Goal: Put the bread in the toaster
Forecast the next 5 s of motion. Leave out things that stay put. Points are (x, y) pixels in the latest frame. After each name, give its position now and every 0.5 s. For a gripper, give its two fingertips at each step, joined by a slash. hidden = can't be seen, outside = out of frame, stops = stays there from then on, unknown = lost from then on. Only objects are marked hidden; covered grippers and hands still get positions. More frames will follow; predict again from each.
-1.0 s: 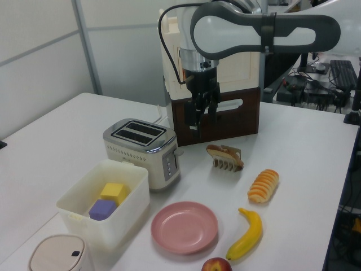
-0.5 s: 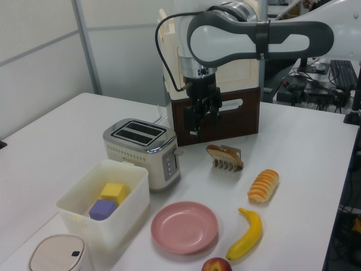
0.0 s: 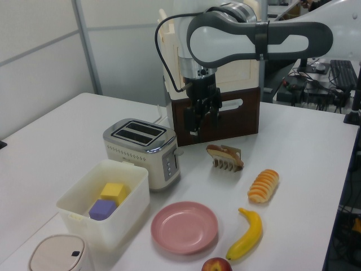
slice of bread: (225, 156) (225, 156) (225, 156) (225, 156) (225, 156) (225, 156) (225, 155) (220, 132) (203, 110) (172, 102) (146, 107)
gripper: (214, 126)/(198, 141) (216, 125)/(200, 139) (225, 114)/(211, 127) (229, 117)/(216, 131) (230, 131)/(220, 147) (225, 141)/(217, 157) (223, 146)/(221, 149) (219, 123)/(218, 125) (206, 98)/(204, 99) (177, 87)/(175, 87) (151, 104)/(148, 104)

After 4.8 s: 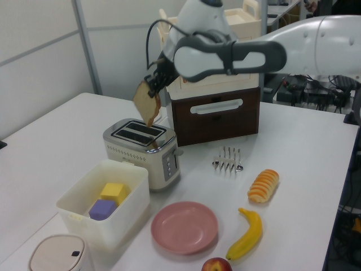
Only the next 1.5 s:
slice of bread: (147, 103) (146, 114) (142, 127) (142, 130)
gripper: (154, 94)/(152, 95) (151, 109)/(149, 110) (156, 109)/(145, 114) (170, 109)/(150, 117)

